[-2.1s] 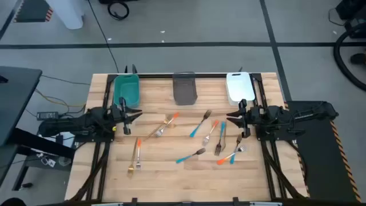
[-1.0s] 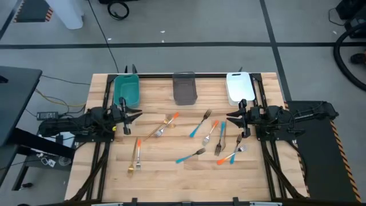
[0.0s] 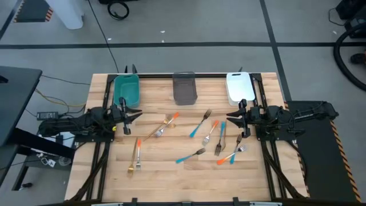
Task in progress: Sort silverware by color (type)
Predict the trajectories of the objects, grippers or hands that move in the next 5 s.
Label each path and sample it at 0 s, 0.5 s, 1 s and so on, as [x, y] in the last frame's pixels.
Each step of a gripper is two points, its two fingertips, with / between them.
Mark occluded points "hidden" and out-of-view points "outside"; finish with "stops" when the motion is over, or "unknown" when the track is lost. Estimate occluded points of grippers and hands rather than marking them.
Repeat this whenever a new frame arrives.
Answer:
robot's left gripper: [142, 111]/[142, 113] [142, 110]/[142, 113] [141, 109]/[141, 112] [139, 104]/[139, 106] [137, 102]/[137, 105] [131, 98]/[132, 100] [130, 96]/[130, 98] [134, 97]/[134, 99] [143, 99]/[144, 101] stops
robot's right gripper: [226, 118]/[226, 115] [226, 118]/[226, 115] [228, 116]/[228, 113] [233, 109]/[232, 106] [231, 104]/[231, 101] [228, 104]/[228, 102] [220, 102]/[221, 99] [209, 104]/[210, 101] [202, 112]/[203, 109] [203, 122]/[204, 119] [206, 133]/[206, 129]

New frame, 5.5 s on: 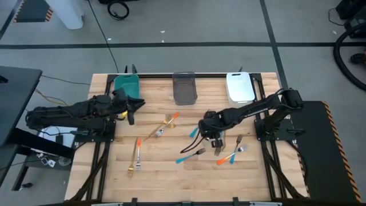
blue-handled dark fork: [201, 123] [201, 123] [200, 123] [200, 122] [200, 122] [199, 121] [197, 118] [192, 110] [184, 96] [180, 84] [183, 83]
robot's right gripper: [208, 135]/[207, 131] [203, 128]/[201, 123] [201, 125]/[200, 121] [202, 123]/[202, 121] [204, 122]/[204, 122] [203, 123]/[203, 122] [201, 119]/[201, 119] [194, 111]/[194, 110] [185, 97]/[185, 96] [180, 86]/[181, 86] [184, 83]/[184, 83]

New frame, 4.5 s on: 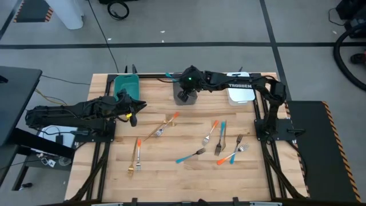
blue-handled dark fork: [180, 84] [183, 83] [183, 83] [183, 84] [183, 86] [183, 87] [184, 88] [185, 89] stops
robot's left gripper: [146, 102]/[147, 105] [146, 102]/[147, 105] [146, 103]/[147, 106] [146, 104]/[147, 107] [150, 100]/[151, 102] [149, 96]/[150, 99] [149, 96]/[150, 99] [149, 97]/[150, 99] [152, 109]/[152, 111] [155, 104]/[155, 106] [156, 98]/[157, 101]
robot's right gripper: [180, 86]/[181, 86] [184, 83]/[184, 83] [184, 84]/[184, 84] [184, 86]/[184, 86] [184, 87]/[184, 87] [185, 90]/[185, 90] [186, 89]/[187, 89] [186, 89]/[187, 87] [187, 89]/[189, 87] [190, 88]/[192, 86] [202, 92]/[203, 91]

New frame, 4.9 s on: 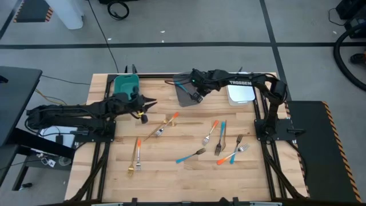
gold fork: [185, 124] [185, 124] [185, 124] [185, 124] [185, 124] [185, 124] [185, 124] [186, 121] [189, 114] [192, 106] [206, 96]
robot's left gripper: [156, 100]/[157, 102] [157, 96]/[158, 99] [157, 96]/[158, 99] [157, 101]/[158, 104] [156, 109]/[157, 112] [156, 108]/[157, 111] [156, 107]/[157, 109] [154, 106]/[156, 111] [156, 94]/[158, 99] stops
robot's right gripper: [201, 91]/[203, 90] [200, 97]/[201, 96] [196, 101]/[198, 99] [197, 115]/[197, 113] [184, 120]/[185, 118] [179, 120]/[180, 118] [178, 125]/[178, 122] [178, 127]/[178, 124] [182, 122]/[182, 121] [183, 108]/[184, 107] [199, 91]/[199, 90]

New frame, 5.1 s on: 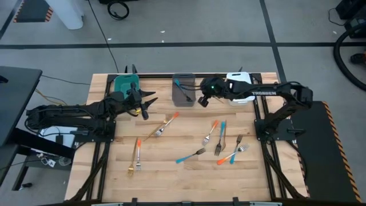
gold fork: [209, 94] [214, 87] [217, 86] [224, 83] [229, 80] [234, 79] [239, 82] [240, 83] [241, 84] [242, 86] [242, 88]
robot's right gripper: [201, 89]/[201, 88] [208, 85]/[208, 85] [209, 84]/[210, 83] [216, 76]/[217, 76] [221, 74]/[222, 73] [229, 73]/[229, 73] [235, 78]/[235, 77] [236, 79]/[237, 79] [236, 80]/[236, 79] [236, 82]/[236, 81] [236, 84]/[237, 83]

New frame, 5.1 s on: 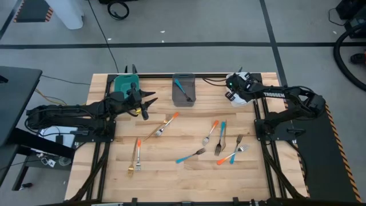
robot's left gripper: [156, 93]/[158, 98] [155, 93]/[158, 98] [155, 93]/[158, 98] [157, 97]/[159, 102] [160, 119]/[159, 124] [161, 118]/[160, 123] [160, 119]/[160, 124] [160, 114]/[160, 119] [161, 111]/[161, 117] [153, 138]/[152, 143] [152, 142]/[151, 147]
robot's right gripper: [236, 84]/[238, 83] [236, 85]/[237, 84] [235, 84]/[236, 83] [224, 83]/[226, 81] [202, 101]/[204, 99] [197, 117]/[198, 115] [192, 128]/[193, 126] [192, 138]/[193, 137] [193, 149]/[193, 147] [199, 149]/[199, 147] [201, 148]/[201, 144]

